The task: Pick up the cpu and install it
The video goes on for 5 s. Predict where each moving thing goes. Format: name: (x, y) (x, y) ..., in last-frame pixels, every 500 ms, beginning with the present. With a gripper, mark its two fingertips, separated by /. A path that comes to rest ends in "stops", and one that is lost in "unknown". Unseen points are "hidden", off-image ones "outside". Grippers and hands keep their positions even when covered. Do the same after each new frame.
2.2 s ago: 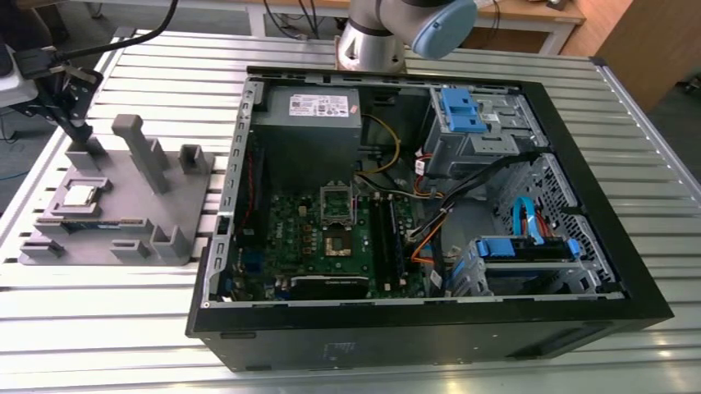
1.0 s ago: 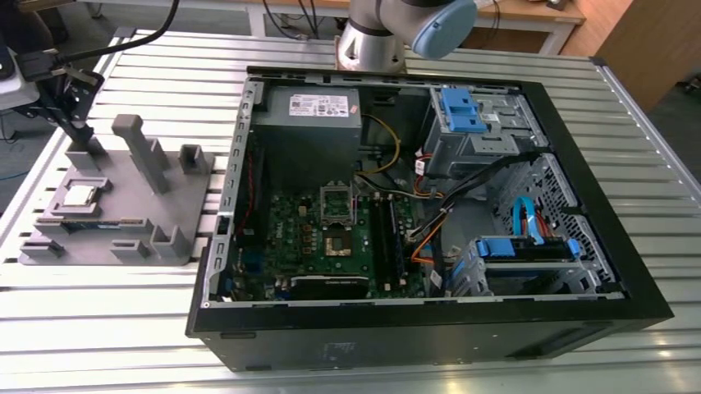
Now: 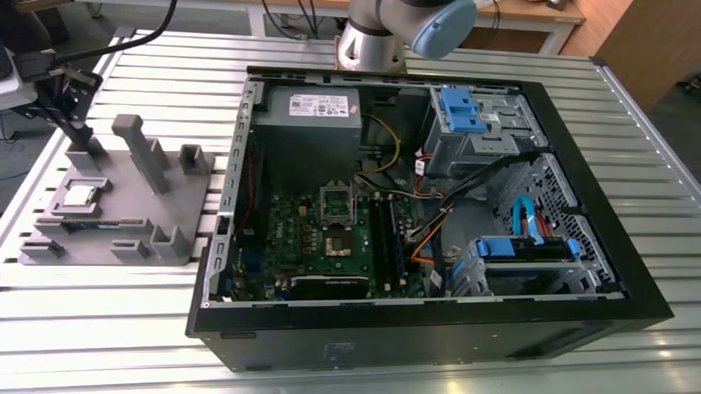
gripper: (87, 164)/(86, 164) (84, 165)/(83, 165) (82, 165)/(82, 165) (82, 165)/(81, 165) (81, 166)/(81, 166) (81, 166)/(81, 166) (80, 166)/(80, 166) (78, 167)/(77, 167) stops

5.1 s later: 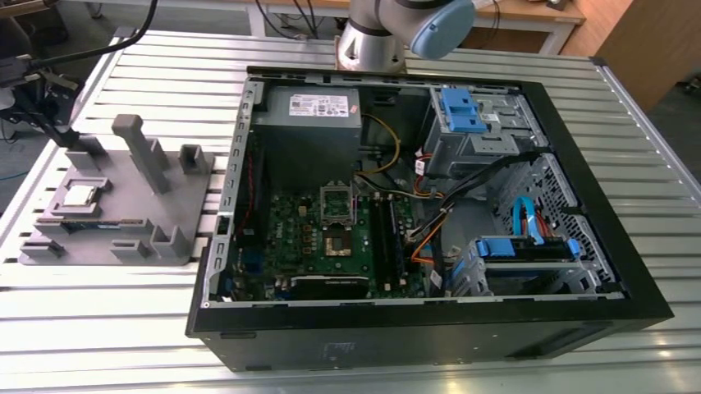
gripper: (73, 169)/(73, 169) (72, 170)/(72, 170) (72, 172)/(71, 172) (71, 174)/(71, 174) (70, 177)/(69, 177) (66, 179)/(66, 179) (66, 179)/(66, 179) (63, 179)/(63, 179) stops

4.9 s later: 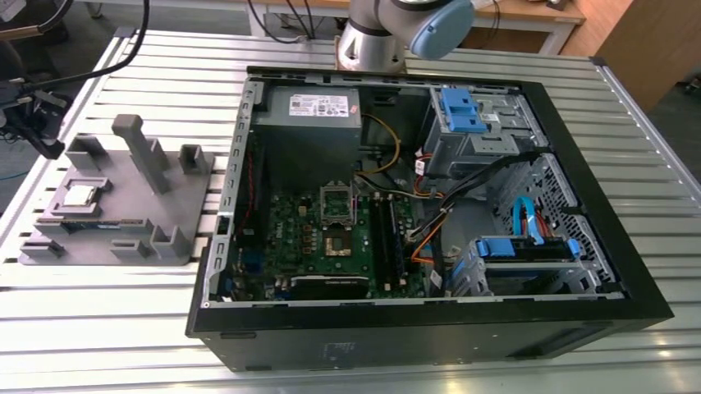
gripper: (59, 181)/(59, 181) (59, 185)/(59, 185) (60, 189)/(60, 189) (63, 194)/(63, 194) (65, 198)/(65, 198) (66, 200)/(65, 200) (66, 200)/(66, 200) (64, 201)/(64, 201) (64, 203)/(63, 203) (66, 206)/(66, 206) (67, 208)/(67, 208)

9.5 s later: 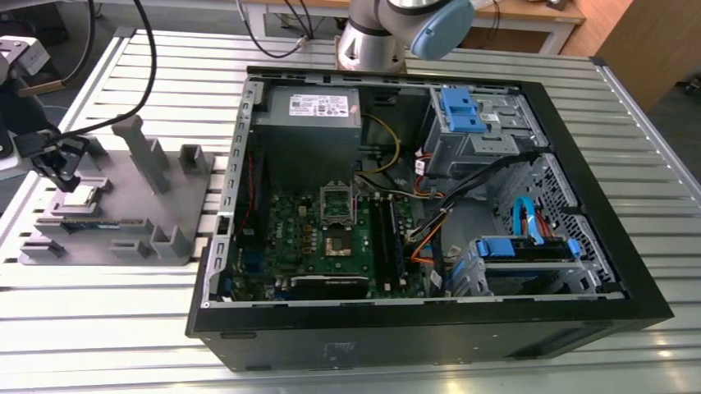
gripper: (75, 215)/(74, 215) (76, 215)/(73, 215) (83, 215)/(67, 215) (90, 215)/(58, 214) (90, 215)/(59, 215) (93, 219)/(62, 218) (94, 219)/(63, 219) stops

